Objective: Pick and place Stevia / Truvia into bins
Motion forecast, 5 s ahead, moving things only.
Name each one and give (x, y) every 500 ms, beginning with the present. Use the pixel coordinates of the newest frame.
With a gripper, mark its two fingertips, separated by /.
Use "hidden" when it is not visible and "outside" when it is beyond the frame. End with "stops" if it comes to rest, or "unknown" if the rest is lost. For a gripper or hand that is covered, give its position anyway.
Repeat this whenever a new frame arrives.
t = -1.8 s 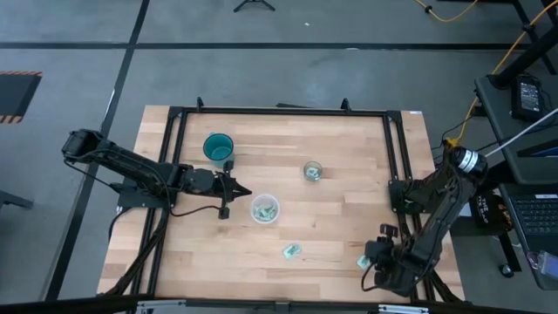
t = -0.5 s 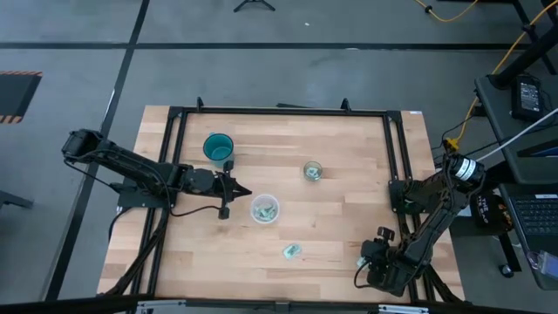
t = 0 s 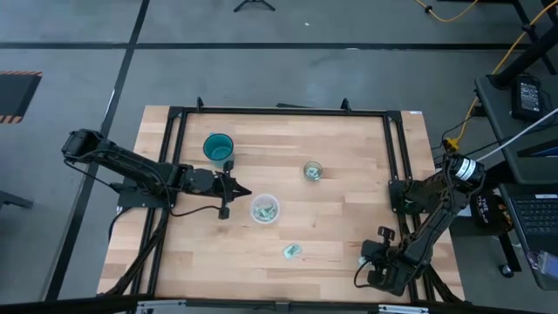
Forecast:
green sweetener packet: (364, 261) (355, 249) (347, 238) (335, 220) (323, 200) (313, 181) (309, 171) stops
robot's right gripper: (369, 256)/(369, 256) (365, 254)/(365, 254) (354, 236)/(354, 236) (341, 222)/(341, 222) (328, 204)/(328, 204) (320, 176)/(320, 176) (317, 168)/(317, 168) (313, 171)/(313, 171) stops

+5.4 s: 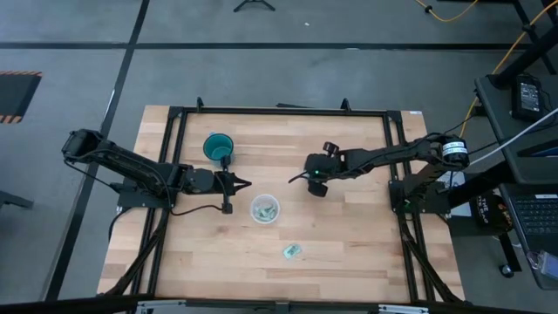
robot's left gripper: (252, 184)/(252, 184) (252, 184)/(252, 184) (252, 184)/(252, 184) (252, 184)/(252, 184) (251, 200)/(251, 200) (247, 211)/(247, 211) (257, 227)/(257, 227) (253, 233)/(253, 233) (249, 238)/(249, 238) stops
robot's right gripper: (312, 171)/(314, 165) (313, 169)/(316, 163) (309, 167)/(311, 162) (306, 185)/(306, 184) (309, 209)/(309, 209) (314, 223)/(314, 222) (317, 234)/(317, 234) (312, 247)/(312, 246) (306, 257)/(304, 247) (300, 255)/(300, 241) (299, 256)/(299, 241)

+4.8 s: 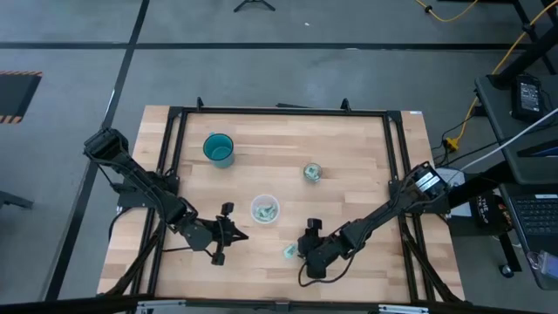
green sweetener packet: (291, 251) (291, 251) (289, 250) (289, 244) (289, 238) (291, 220) (287, 205) (283, 196) (280, 189) stops
robot's left gripper: (248, 238)/(248, 238) (248, 238)/(248, 238) (248, 237)/(248, 238) (248, 237)/(248, 237) (251, 227)/(251, 229) (258, 214)/(259, 225) (268, 199)/(270, 211) (273, 190)/(275, 201) (277, 184)/(278, 195) (277, 183)/(278, 188) (277, 193)/(277, 194)
robot's right gripper: (299, 256)/(299, 242) (299, 254)/(299, 243) (299, 249)/(299, 247) (300, 251)/(300, 251) (299, 239)/(299, 239) (298, 219)/(298, 219) (296, 203)/(296, 203) (287, 194)/(287, 194) (284, 185)/(284, 185) (283, 186)/(283, 186) (283, 190)/(283, 188)

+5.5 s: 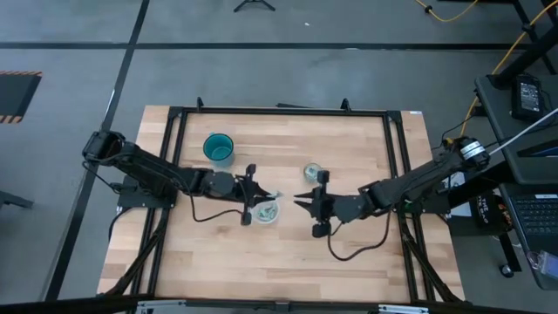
green sweetener packet: (276, 195) (268, 210) stops
robot's left gripper: (276, 197)/(275, 198) (264, 211)/(264, 211) (263, 208)/(263, 208) (263, 212)/(263, 212) (263, 210)/(263, 214) (264, 203)/(264, 208) (251, 199)/(251, 200) (241, 187)/(241, 187) (229, 179)/(229, 179) (223, 170)/(223, 170) (221, 162)/(221, 162)
robot's right gripper: (294, 202)/(294, 197) (302, 218)/(302, 218) (300, 219)/(300, 219) (300, 219)/(300, 219) (300, 219)/(300, 219) (300, 219)/(300, 219) (299, 212)/(299, 212) (304, 193)/(304, 193) (311, 175)/(311, 175) (320, 170)/(320, 170) (325, 170)/(325, 170)

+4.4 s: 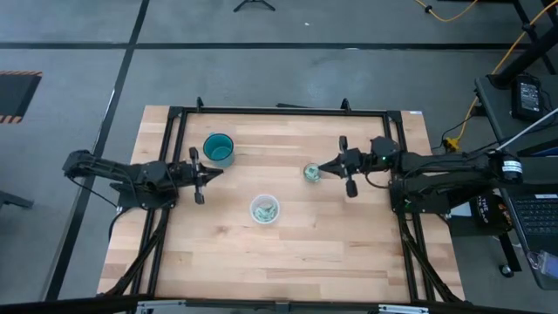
robot's left gripper: (224, 172)/(224, 172) (221, 164)/(221, 164) (221, 158)/(221, 158) stops
robot's right gripper: (318, 169)/(318, 169) (323, 171)/(323, 171) (343, 167)/(343, 167) (346, 173)/(346, 173) (346, 177)/(346, 176) (346, 177)/(346, 176) (349, 193)/(348, 191) (359, 206)/(358, 205) stops

